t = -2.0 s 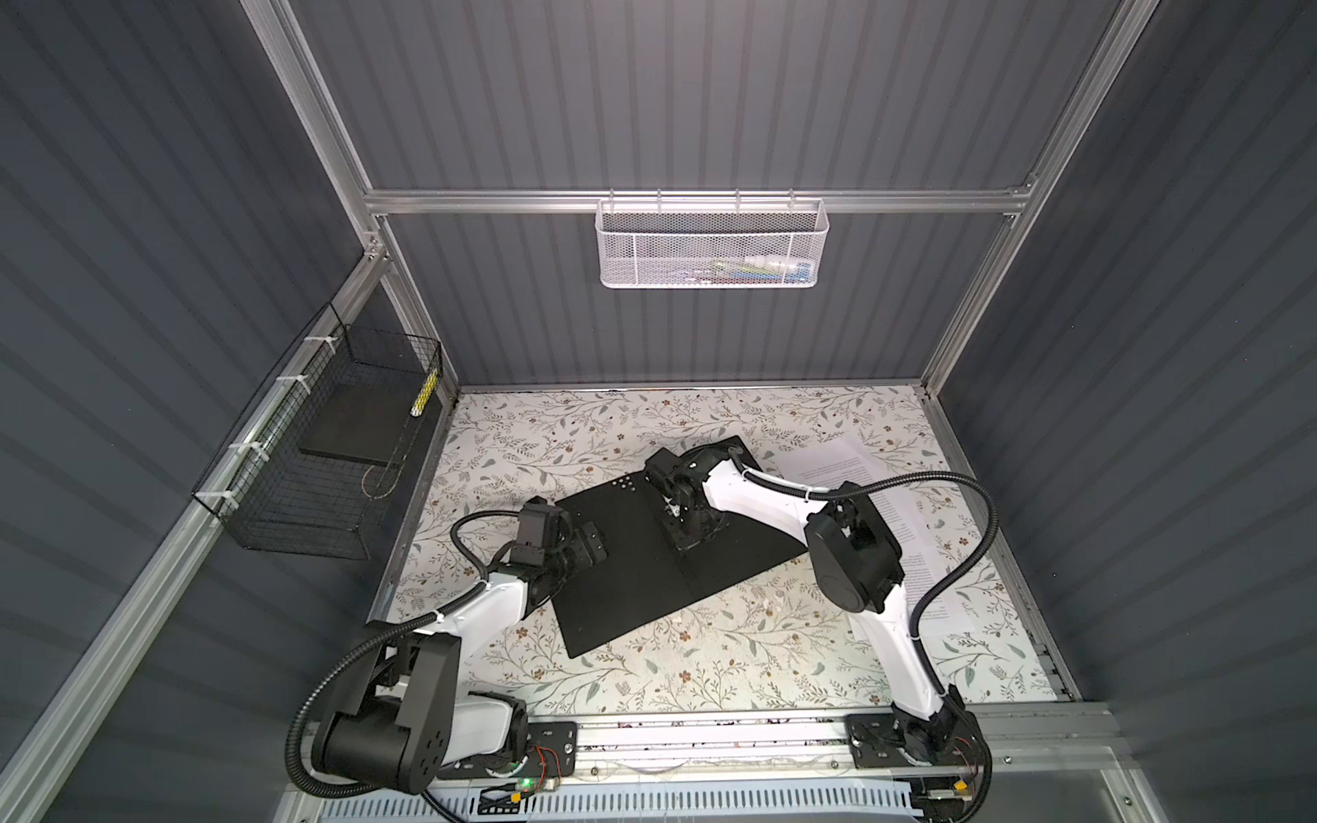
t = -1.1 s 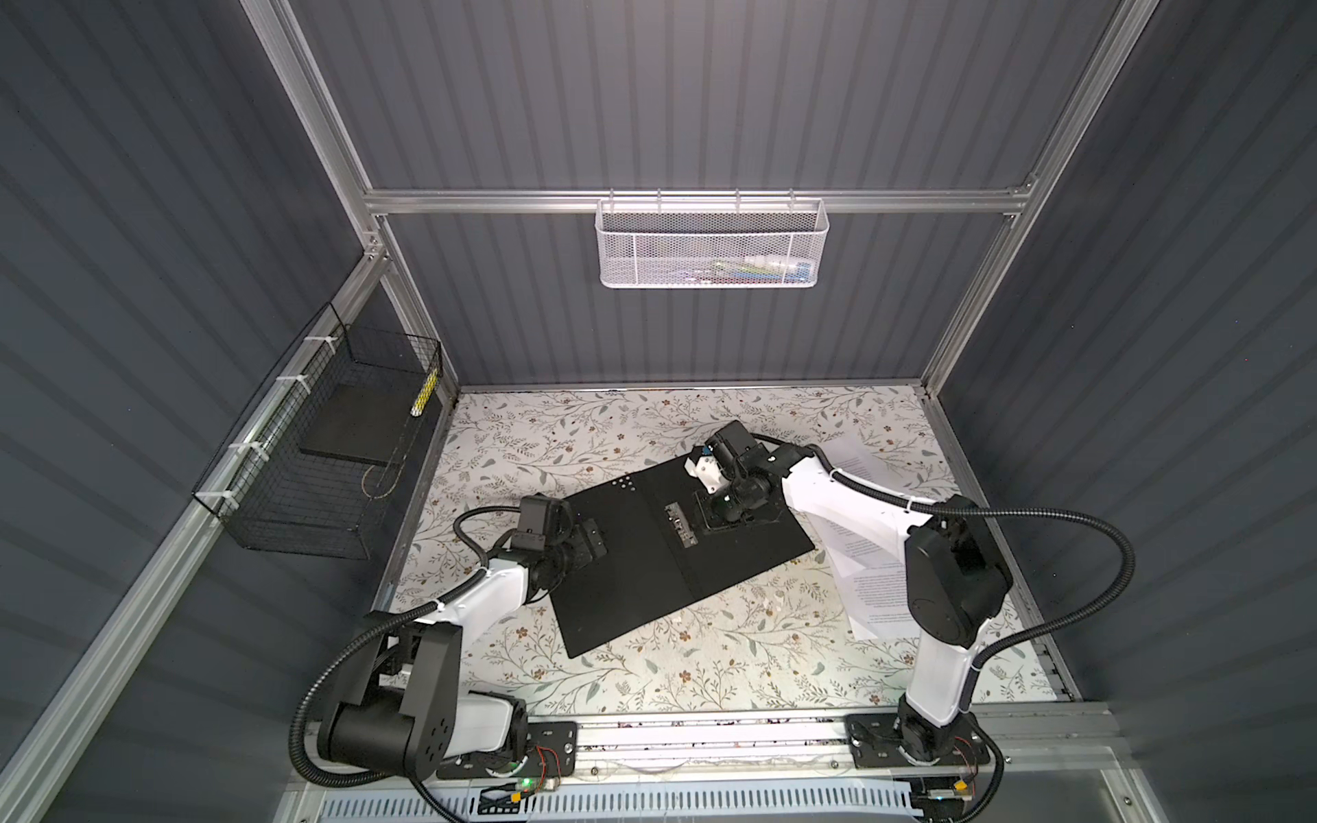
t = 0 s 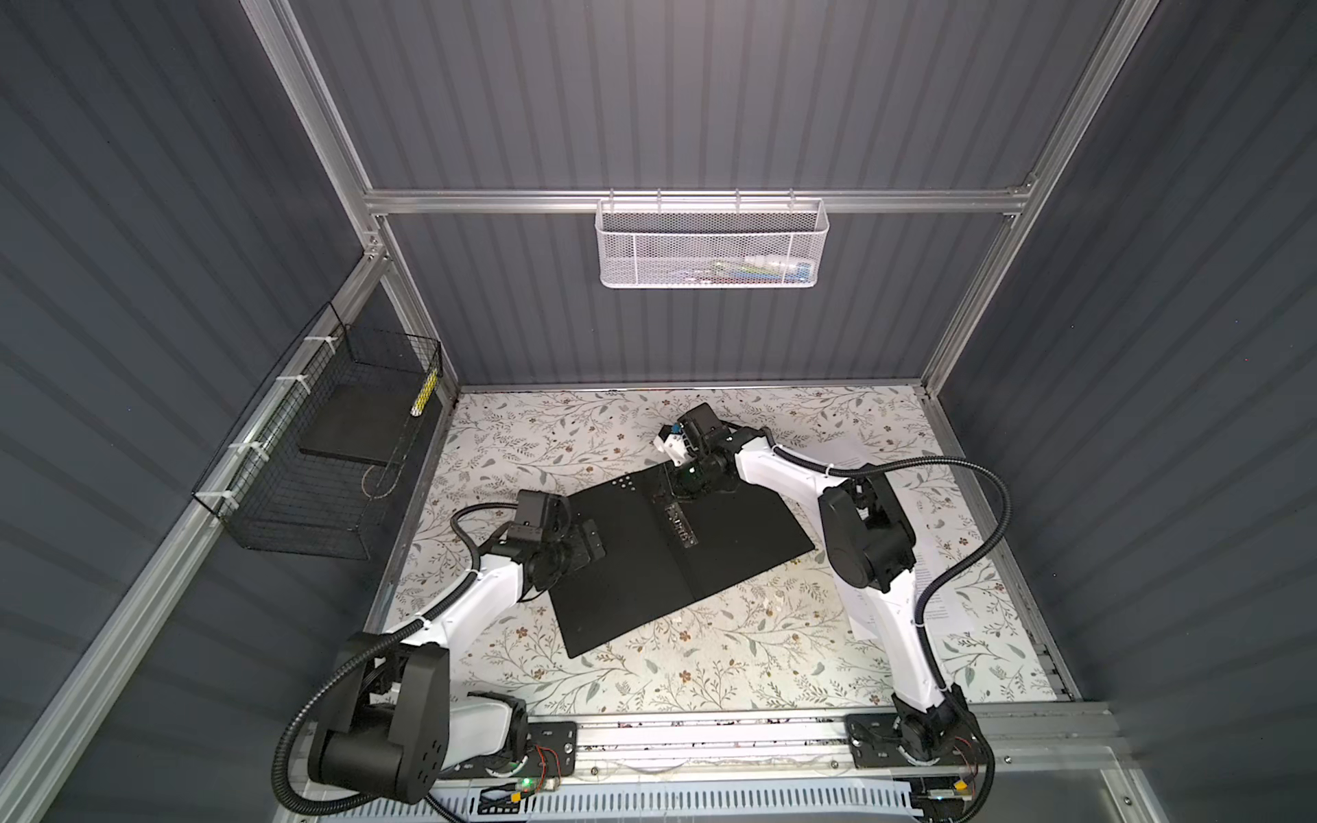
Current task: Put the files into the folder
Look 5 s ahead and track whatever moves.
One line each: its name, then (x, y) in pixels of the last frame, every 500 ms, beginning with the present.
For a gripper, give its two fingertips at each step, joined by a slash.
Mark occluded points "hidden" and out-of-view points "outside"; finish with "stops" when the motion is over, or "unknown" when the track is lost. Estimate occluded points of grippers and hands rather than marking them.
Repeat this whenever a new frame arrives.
robot's left gripper: (563, 565)/(604, 542) (562, 564)/(603, 541) (562, 565)/(604, 542) (559, 563)/(602, 541) (559, 562)/(602, 540) (568, 548)/(610, 528) (587, 541)/(630, 525) stops
robot's right gripper: (651, 498)/(657, 498) (693, 498)/(695, 498) (675, 531)/(676, 531) (654, 504)/(655, 505) (651, 494)/(662, 495) (756, 496)/(796, 493) (814, 551)/(854, 541) (820, 547)/(854, 537) (828, 543)/(842, 538) (834, 541)/(836, 541) (837, 529)/(839, 528)

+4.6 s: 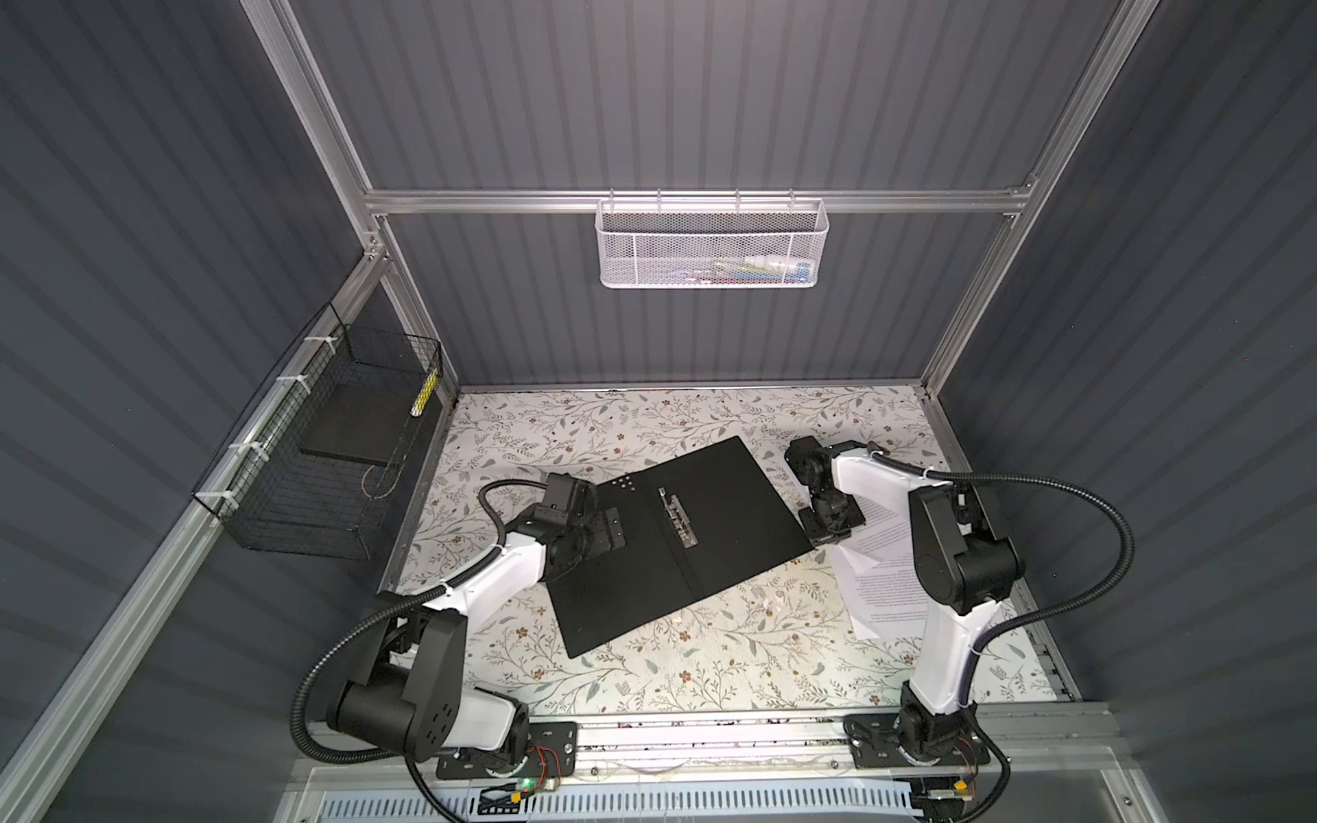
robot's right gripper: (835, 541)/(836, 541) (835, 526)/(840, 524) (827, 543)/(858, 532) (829, 542)/(859, 534) (837, 542)/(852, 538) (844, 540)/(846, 540) (841, 523)/(842, 522) (834, 536)/(869, 527) (843, 542)/(866, 537) (853, 541)/(854, 541) (848, 528)/(849, 528)

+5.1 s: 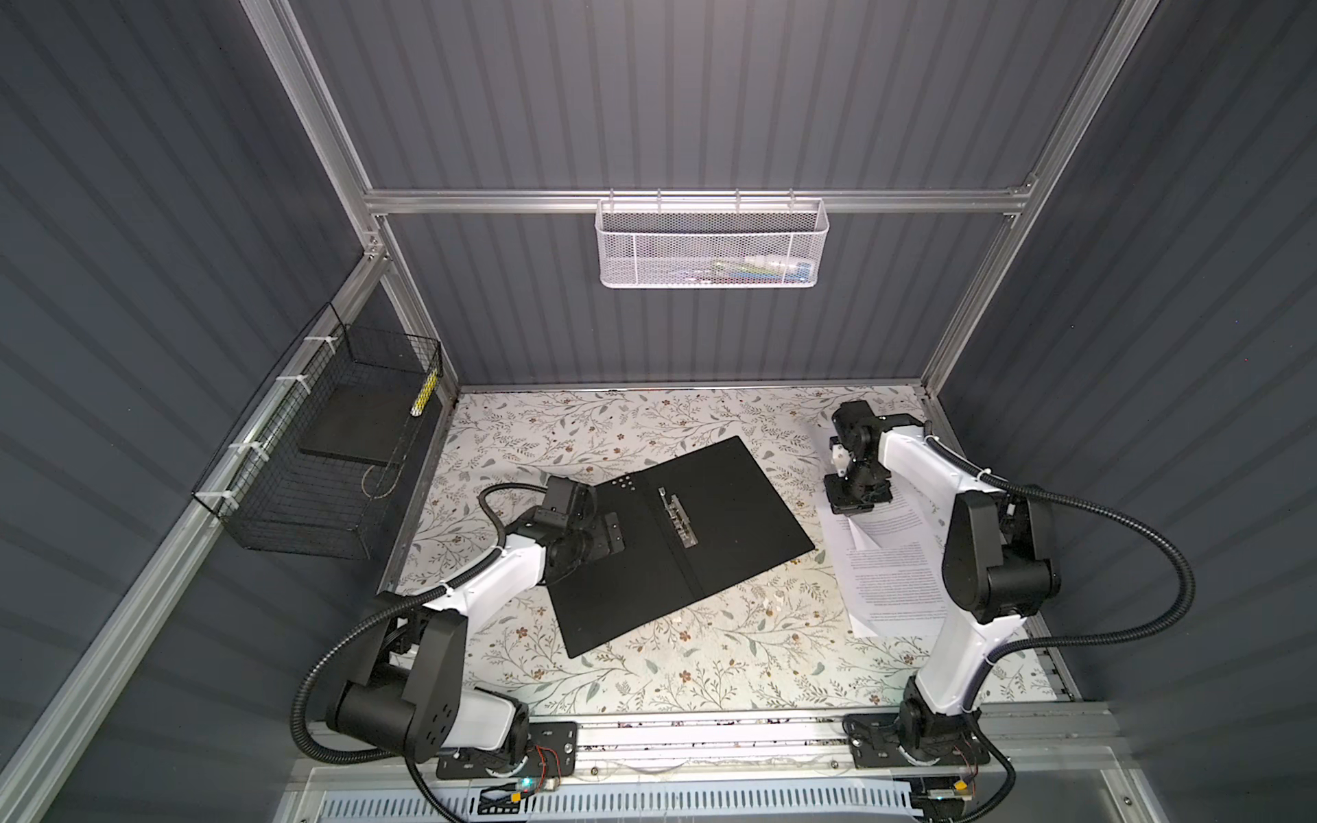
white printed paper sheet: (868, 486) (819, 490) stops
robot's right gripper: (845, 514)/(847, 514) (770, 509)/(772, 509) (731, 522)/(732, 522) (755, 518)/(780, 505) (767, 526)/(790, 515) (779, 524)/(783, 522) (781, 523)/(783, 523) (736, 515)/(751, 506) (834, 468)/(871, 473) (833, 452)/(870, 462) (832, 457)/(869, 470)

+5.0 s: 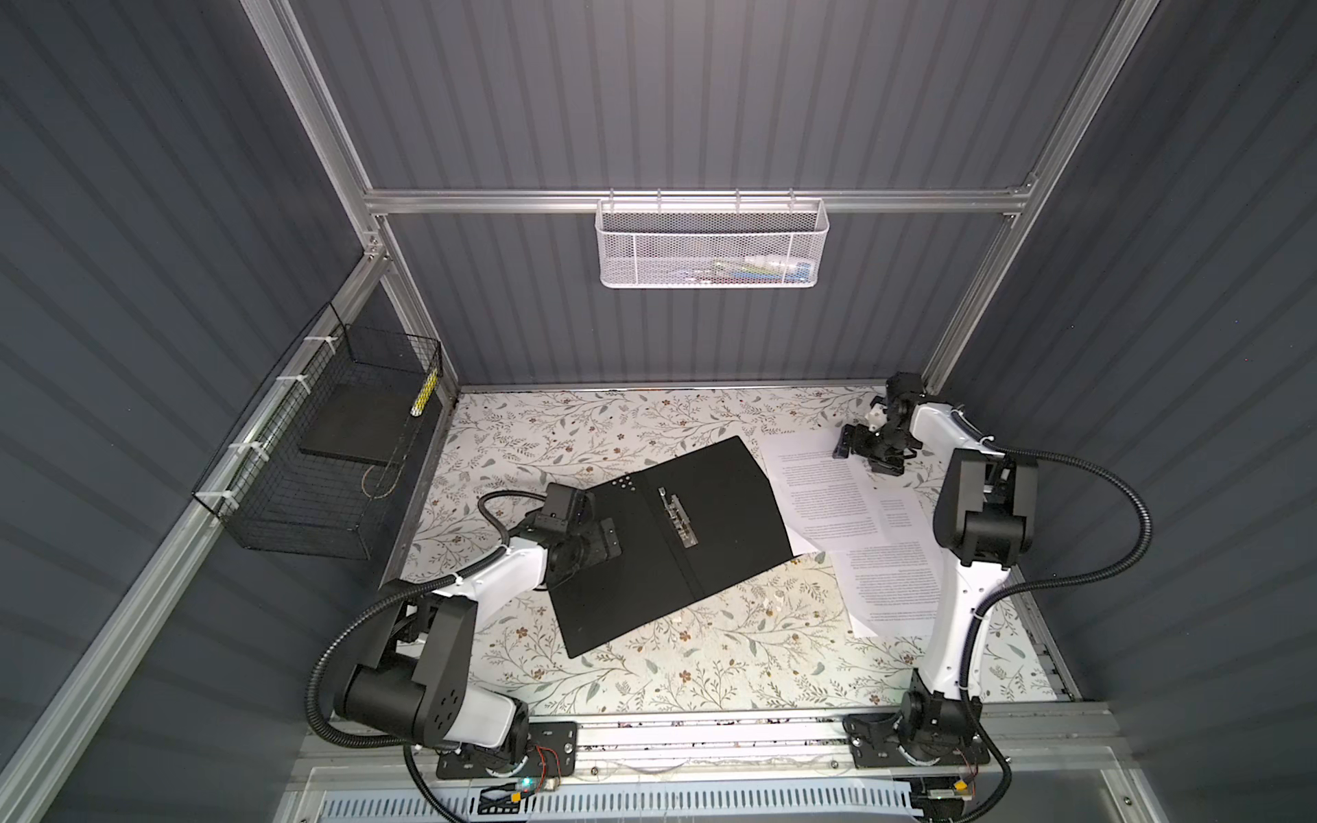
white printed paper sheet: (817, 488) (807, 490) (791, 493) (777, 496) (775, 497) (774, 498) (771, 499) (755, 505) stops
robot's right gripper: (833, 456)/(870, 469) (822, 461)/(856, 477) (801, 461)/(833, 478) (784, 462)/(816, 477) (791, 465)/(828, 477) (793, 470)/(831, 482) (775, 468)/(810, 481) (752, 470)/(786, 482) (745, 474)/(781, 483) (728, 492)/(764, 502) (719, 487)/(755, 496)

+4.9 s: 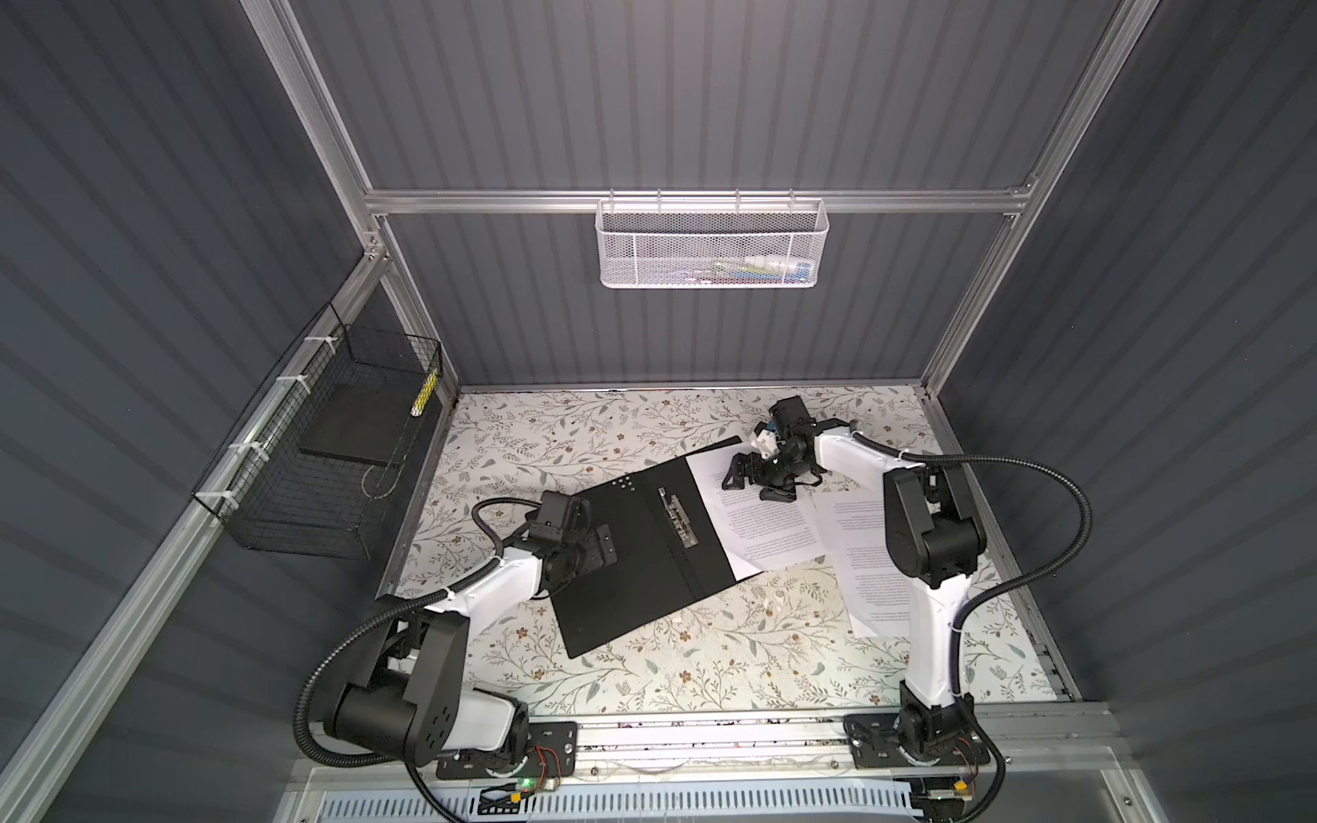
robot's right gripper: (722, 487)/(758, 497) (699, 490)/(734, 497) (731, 474)/(772, 480) (766, 468)/(809, 476) (758, 476)/(797, 486) (740, 476)/(777, 489) (758, 473)/(799, 484) (813, 522)/(862, 529) (834, 595)/(877, 588) (842, 613)/(878, 604) (856, 611)/(868, 607)

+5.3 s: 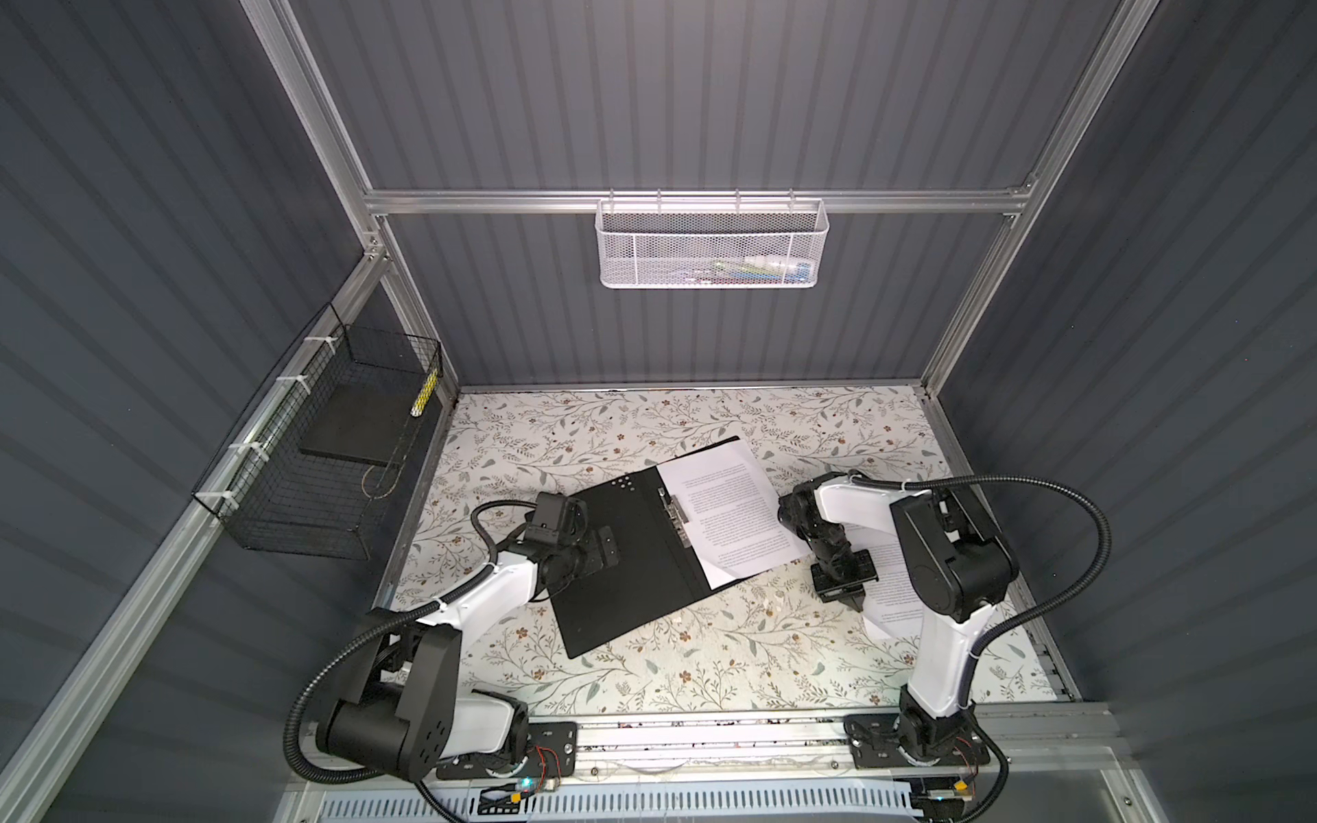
white printed paper sheet: (891, 564) (897, 558) (884, 543) (883, 543) (884, 543) (879, 536) (862, 515) (845, 493) (807, 495) (770, 504) (761, 508)
robot's right gripper: (861, 610)/(862, 609) (852, 579)/(854, 579) (811, 521)/(813, 521) (817, 556)/(854, 544) (822, 564)/(855, 553) (839, 572)/(848, 569) (844, 560)/(845, 559) (803, 505)/(804, 504) (762, 520)/(763, 520) (727, 539)/(728, 538) (717, 548)/(718, 547)

